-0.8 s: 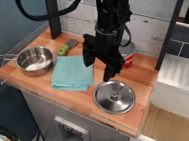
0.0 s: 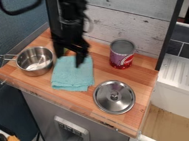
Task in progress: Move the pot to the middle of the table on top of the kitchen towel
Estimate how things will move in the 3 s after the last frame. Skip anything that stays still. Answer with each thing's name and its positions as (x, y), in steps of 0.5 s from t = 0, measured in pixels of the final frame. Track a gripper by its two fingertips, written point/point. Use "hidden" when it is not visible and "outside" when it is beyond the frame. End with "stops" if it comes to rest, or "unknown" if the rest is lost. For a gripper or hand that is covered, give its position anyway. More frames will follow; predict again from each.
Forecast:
steel pot: (35, 61) (34, 61) (31, 60) (27, 60) (24, 60) (35, 52) (58, 50)
black robot gripper: (58, 57)/(77, 67) (40, 58)/(58, 64) (37, 60)/(51, 65) (35, 63)/(44, 66) (35, 65)/(41, 67) (48, 56)/(52, 57) (69, 54)/(72, 55)

